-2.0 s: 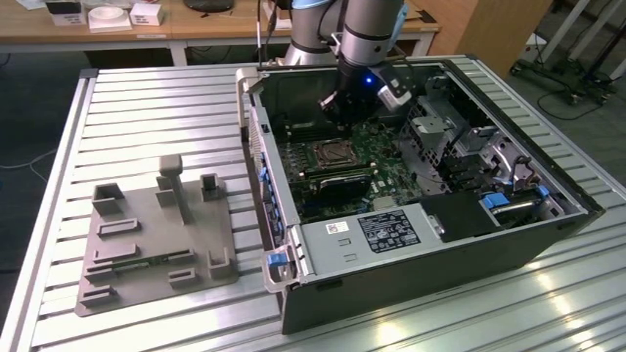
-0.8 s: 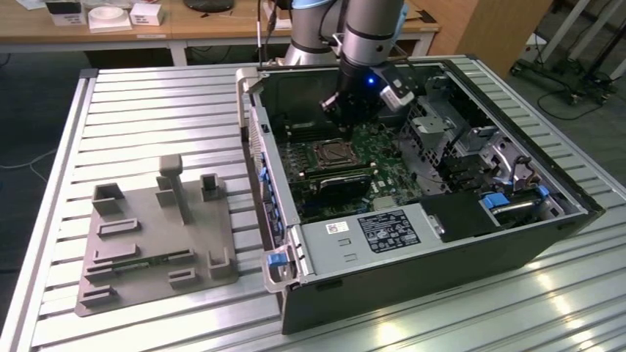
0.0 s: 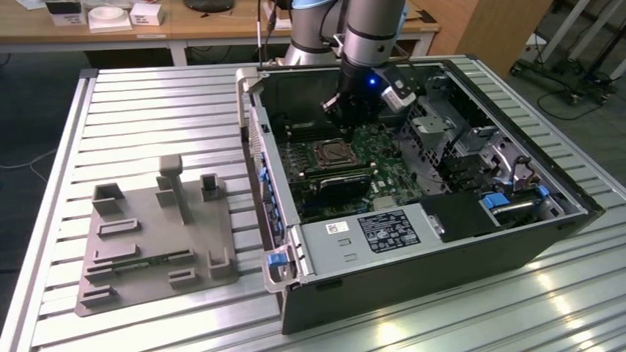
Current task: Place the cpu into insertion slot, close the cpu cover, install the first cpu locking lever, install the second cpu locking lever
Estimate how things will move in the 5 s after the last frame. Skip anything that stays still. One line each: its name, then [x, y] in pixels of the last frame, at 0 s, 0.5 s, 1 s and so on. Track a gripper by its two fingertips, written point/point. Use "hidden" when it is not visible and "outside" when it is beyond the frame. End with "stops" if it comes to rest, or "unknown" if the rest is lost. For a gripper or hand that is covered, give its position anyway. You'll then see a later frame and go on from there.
gripper: [346, 142]/[346, 142] [347, 141]/[347, 141] [348, 140]/[348, 140] [350, 142]/[350, 142] [352, 146]/[352, 146] [354, 151]/[354, 151] [350, 151]/[350, 151] [349, 155]/[348, 155] [346, 156]/[346, 156] [342, 157]/[342, 157] [337, 158]/[337, 158]

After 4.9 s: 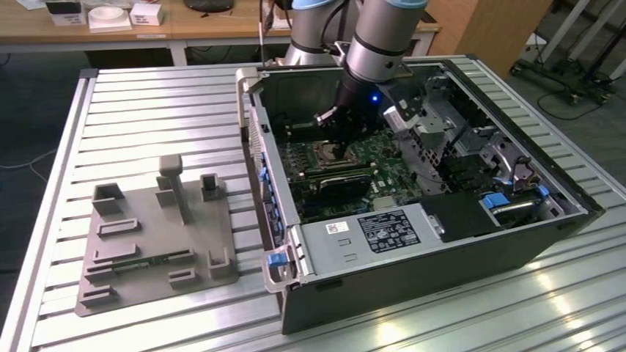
gripper: [338, 158]/[338, 158] [335, 160]/[335, 160] [334, 162]/[333, 162] [331, 161]/[330, 161] [329, 164]/[329, 164] [328, 165]/[328, 165] stops

